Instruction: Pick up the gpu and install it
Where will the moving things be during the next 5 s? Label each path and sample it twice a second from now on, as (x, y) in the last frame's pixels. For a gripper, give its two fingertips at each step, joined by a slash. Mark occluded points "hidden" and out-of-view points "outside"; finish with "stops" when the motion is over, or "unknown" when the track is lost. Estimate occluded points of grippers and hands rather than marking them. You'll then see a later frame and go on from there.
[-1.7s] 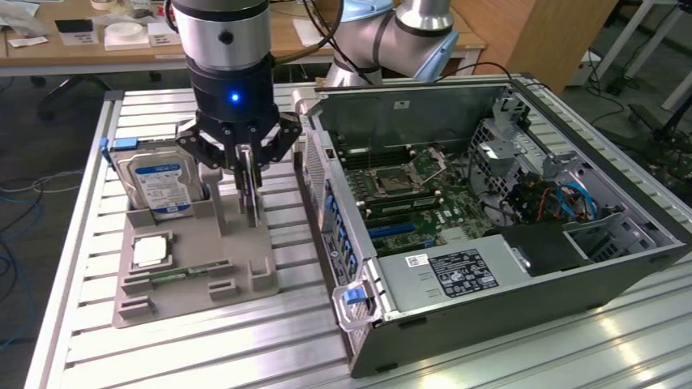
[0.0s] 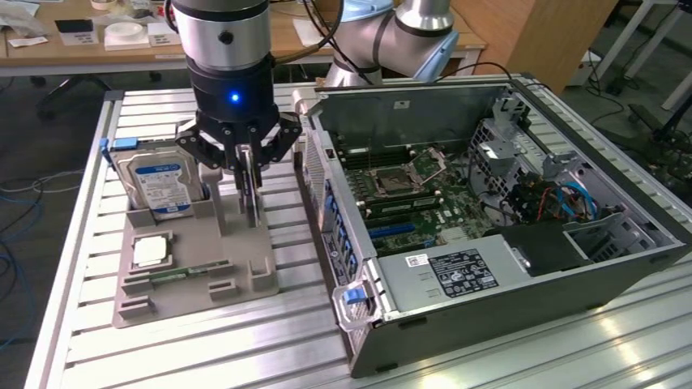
graphics card: (249, 186) (249, 186) (248, 184) (248, 180) (247, 174) (246, 167) (246, 159) (245, 150) (244, 141) (243, 132) (242, 123)
gripper: (256, 183)/(241, 184) (256, 183)/(241, 184) (255, 182)/(241, 183) (255, 178)/(240, 179) (255, 173)/(239, 174) (254, 166)/(239, 167) (253, 159)/(238, 161) (253, 153)/(237, 155) (252, 146)/(236, 148) (251, 138)/(235, 139) (250, 128)/(233, 130)

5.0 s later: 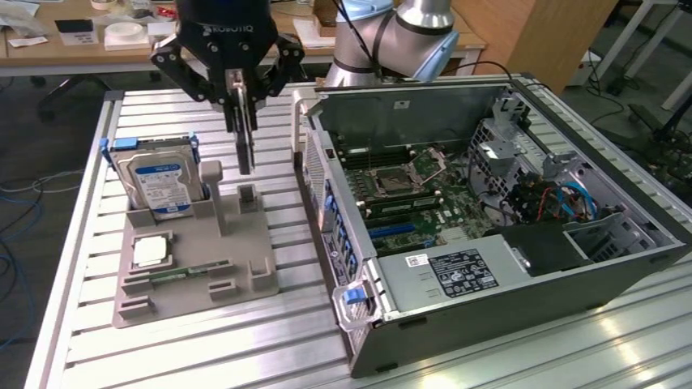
graphics card: (242, 123) (243, 121) (244, 118) (246, 116) (247, 113) (252, 113) (257, 112) (262, 112) (267, 111) (272, 111) (277, 111)
gripper: (250, 128)/(233, 130) (250, 119)/(232, 121) (249, 118)/(232, 120) (251, 118)/(233, 119) (254, 118)/(237, 119) (259, 118)/(241, 119) (263, 117)/(246, 118) (268, 117)/(251, 118) (272, 117)/(255, 118) (277, 116)/(260, 117) (281, 116)/(264, 117)

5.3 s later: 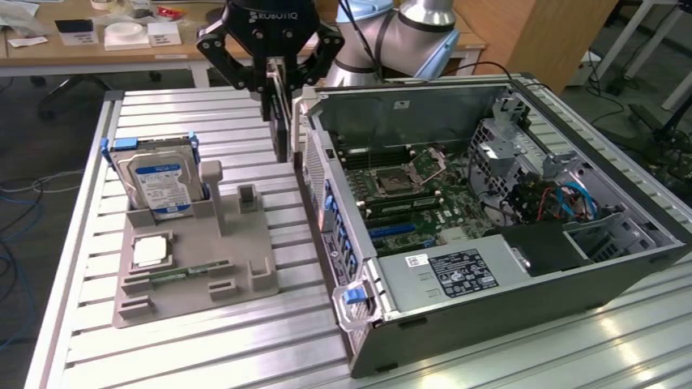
graphics card: (280, 111) (285, 111) (291, 111) (296, 111) (302, 111) (307, 110) (313, 110) (318, 110) (323, 110) (329, 110) (334, 110)
gripper: (283, 116)/(267, 117) (288, 115)/(272, 116) (292, 115)/(276, 116) (296, 115)/(280, 116) (302, 114)/(286, 115) (308, 114)/(292, 115) (313, 113)/(297, 114) (319, 113)/(303, 114) (324, 113)/(308, 114) (329, 112)/(313, 113) (334, 112)/(318, 113)

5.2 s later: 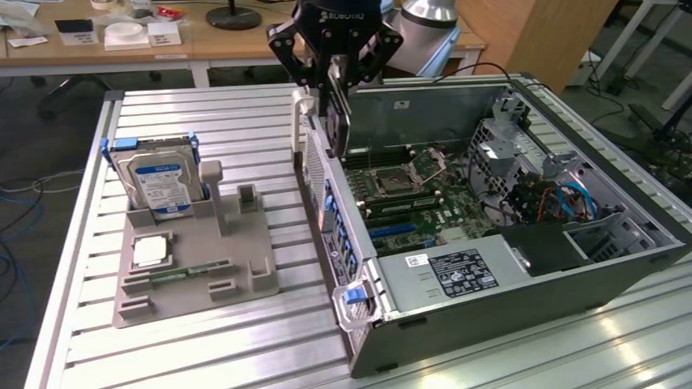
graphics card: (336, 110) (342, 110) (347, 110) (352, 110) (358, 110) (363, 109) (369, 109) (374, 109) (380, 109) (385, 109) (391, 108)
gripper: (336, 112)/(320, 113) (340, 111)/(325, 112) (345, 111)/(330, 112) (349, 111)/(334, 112) (354, 110)/(339, 111) (359, 110)/(344, 111) (365, 109)/(350, 110) (370, 109)/(355, 110) (376, 109)/(362, 109) (382, 108)/(368, 109) (387, 108)/(373, 109)

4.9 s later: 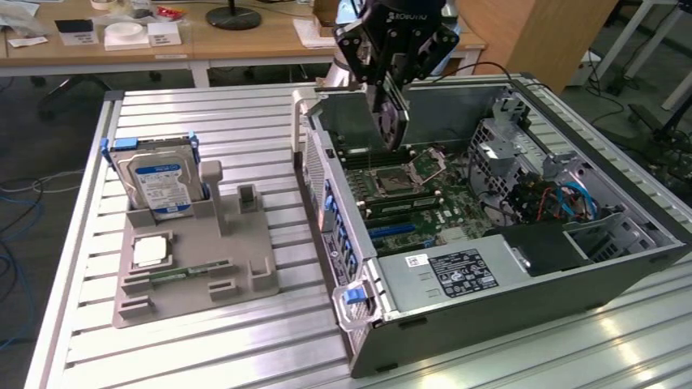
graphics card: (390, 108) (396, 108) (401, 108) (407, 107) (412, 107) (418, 107) (423, 106) (429, 106) (435, 106) (440, 105) (447, 105)
gripper: (386, 108)/(372, 109) (392, 107)/(378, 108) (397, 107)/(383, 108) (402, 107)/(388, 107) (406, 106)/(392, 107) (410, 106)/(396, 107) (415, 106)/(401, 106) (422, 105)/(409, 106) (428, 105)/(415, 105) (434, 104)/(421, 105) (440, 104)/(427, 105)

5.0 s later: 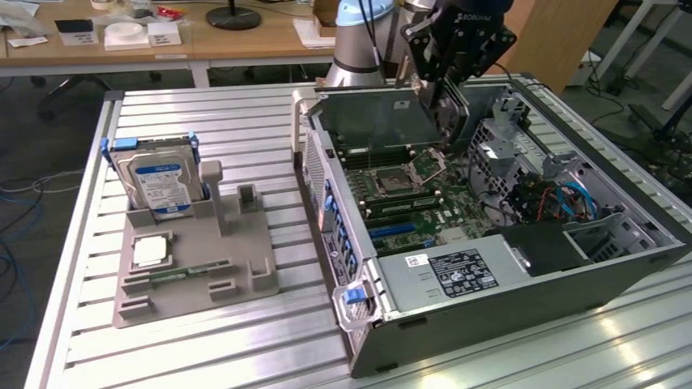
graphics card: (447, 105) (452, 105) (458, 105) (464, 104) (469, 104) stops
gripper: (440, 104)/(427, 105) (445, 103)/(432, 104) (451, 103)/(439, 104) (457, 102)/(445, 103) (464, 102)/(452, 103) stops

